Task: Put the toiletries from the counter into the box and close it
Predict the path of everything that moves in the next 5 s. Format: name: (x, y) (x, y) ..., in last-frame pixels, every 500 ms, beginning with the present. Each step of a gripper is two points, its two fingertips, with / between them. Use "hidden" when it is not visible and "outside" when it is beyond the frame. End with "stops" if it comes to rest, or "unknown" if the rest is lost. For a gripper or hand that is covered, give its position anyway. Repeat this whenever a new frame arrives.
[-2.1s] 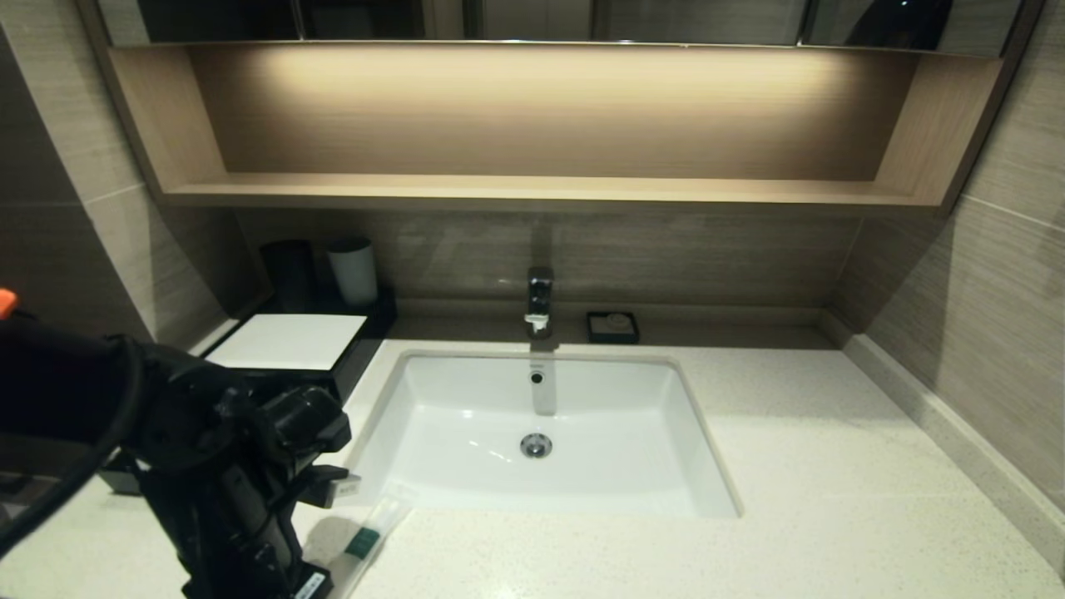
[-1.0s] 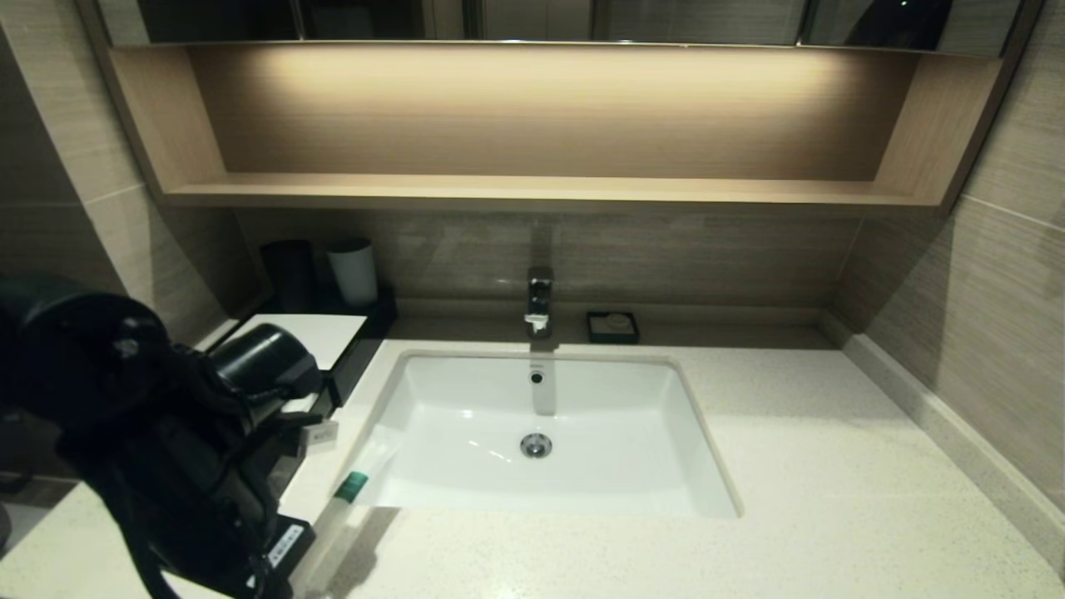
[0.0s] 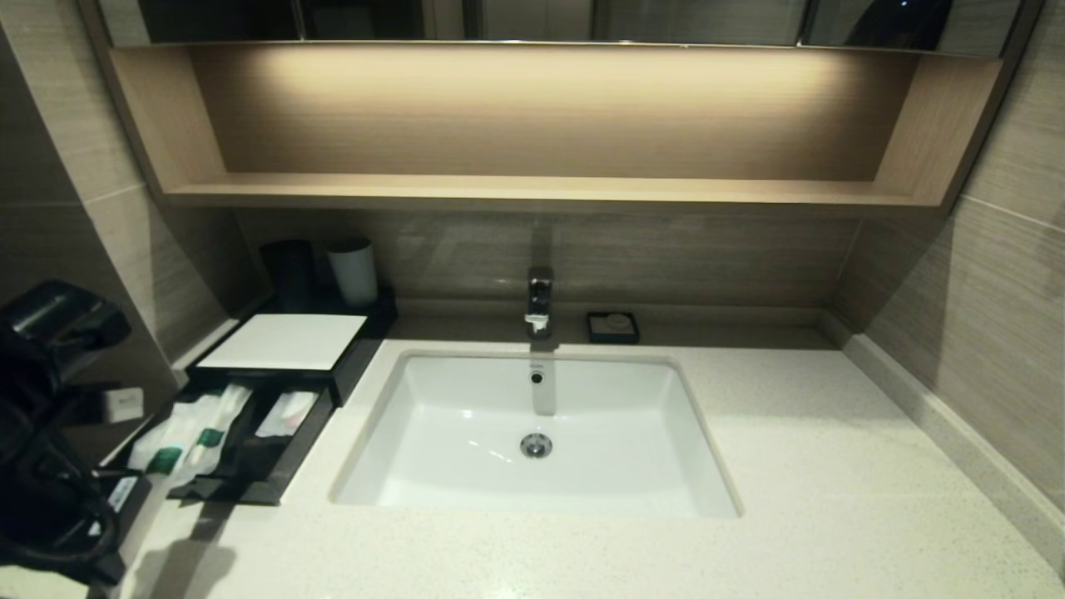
wrapped toiletry packet with green label: (145, 503) (134, 507) (140, 498) (155, 471) (180, 453) (203, 436) (207, 434) stops
robot's left gripper: (104, 577)/(108, 577) (95, 571)/(99, 570) (107, 546)/(111, 546) (125, 512)/(129, 512) (158, 493)/(162, 493) (191, 462)/(194, 462) (212, 436)/(214, 435) (207, 442)/(210, 442) (210, 444)/(213, 444) (189, 453)/(222, 447) (156, 449)/(231, 436)

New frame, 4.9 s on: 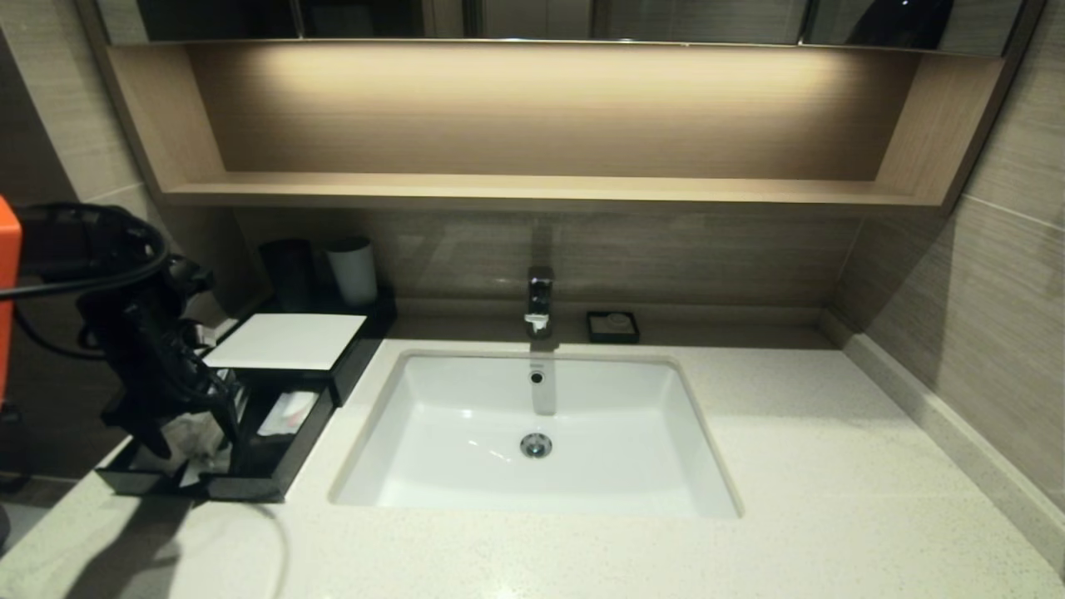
wrapped toiletry packet with green label: (213, 433) (213, 433) (213, 433) (213, 433) (220, 431) (227, 430) (238, 429) stops
robot's left gripper: (168, 453)/(234, 441) (131, 445)/(184, 436) (118, 491)/(121, 490) (151, 444)/(154, 444) (201, 438)/(203, 437) (207, 455)/(209, 454) (181, 442)/(183, 441) (122, 520)/(125, 519) (111, 552)/(114, 551) (145, 544)/(148, 544) (171, 520)/(174, 520)

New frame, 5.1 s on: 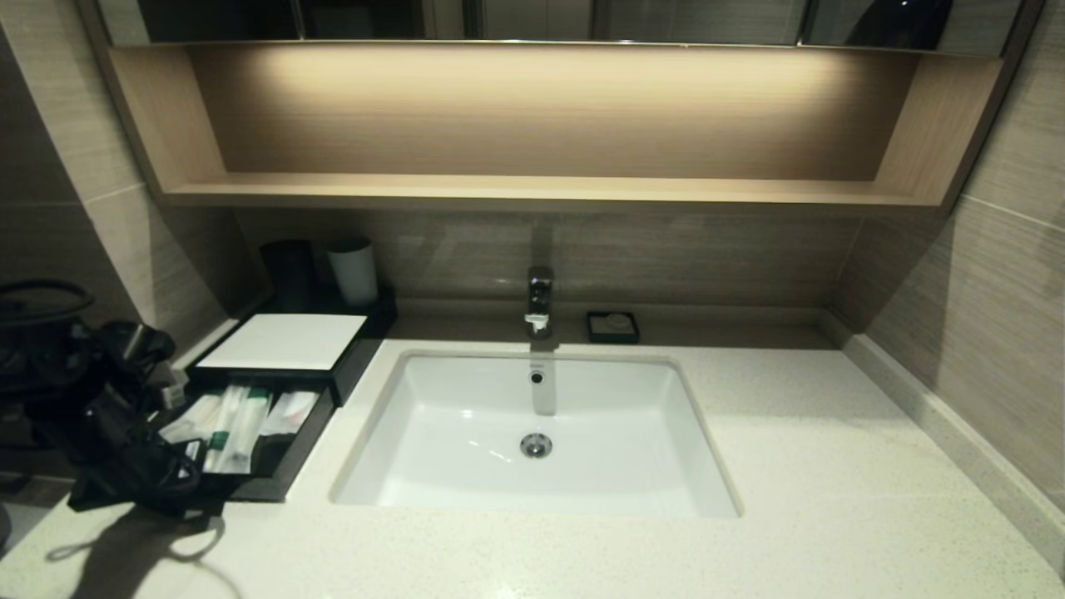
wrapped toiletry packet with green label: (243, 429) (259, 407) hidden hidden hidden hidden hidden hidden hidden hidden hidden
black box drawer: (221, 441) (238, 417) (254, 399) (268, 380) (282, 364) stops
robot's left gripper: (175, 513)/(178, 513) (191, 465)/(193, 465) (212, 435)/(214, 435) (237, 413)/(239, 413) (235, 397)/(237, 397) (226, 375)/(228, 375) (203, 377)/(205, 376) (134, 409)/(137, 409) (82, 488)/(85, 487) outside outside

